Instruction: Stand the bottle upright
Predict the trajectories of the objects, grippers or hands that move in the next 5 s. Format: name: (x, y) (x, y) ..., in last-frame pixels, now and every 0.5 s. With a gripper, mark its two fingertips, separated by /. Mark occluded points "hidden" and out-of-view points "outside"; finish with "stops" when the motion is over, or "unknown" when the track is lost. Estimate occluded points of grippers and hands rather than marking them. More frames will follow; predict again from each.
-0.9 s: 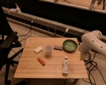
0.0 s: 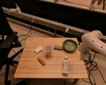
robot's right gripper: (81, 60)/(79, 50) (81, 60)/(79, 50) (81, 60)/(79, 50) (80, 60)/(78, 52) (81, 59)/(79, 52) (82, 64)/(79, 52) (74, 58)/(77, 48) (70, 55)/(73, 49) (70, 55)/(72, 50) (69, 56)/(74, 48) (65, 56)/(74, 52)

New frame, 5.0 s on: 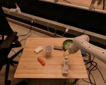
white labeled bottle: (66, 66) (66, 66) (66, 66) (66, 66) (66, 66) (67, 66) (67, 66) (67, 66) stops
robot's right gripper: (65, 56)/(74, 52) (66, 56)/(72, 54) (66, 57)/(72, 55) (64, 57)/(73, 55) (62, 58)/(71, 57) (63, 59)/(70, 58) (63, 59)/(68, 59) (64, 60)/(69, 59) (64, 59)/(69, 59) (65, 59)/(68, 58) (66, 55)/(67, 55)

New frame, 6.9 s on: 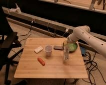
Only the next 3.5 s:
white labeled bottle: (66, 52) (65, 48) (65, 48) (65, 48) (63, 49) (62, 49) (62, 49) (61, 49)
robot's right gripper: (67, 43)/(67, 43) (66, 40)/(67, 40) (65, 41)/(69, 40) (66, 40)/(68, 39) (64, 42)/(64, 42) (62, 43)/(65, 41) (60, 44)/(68, 40) (61, 44)/(66, 41)

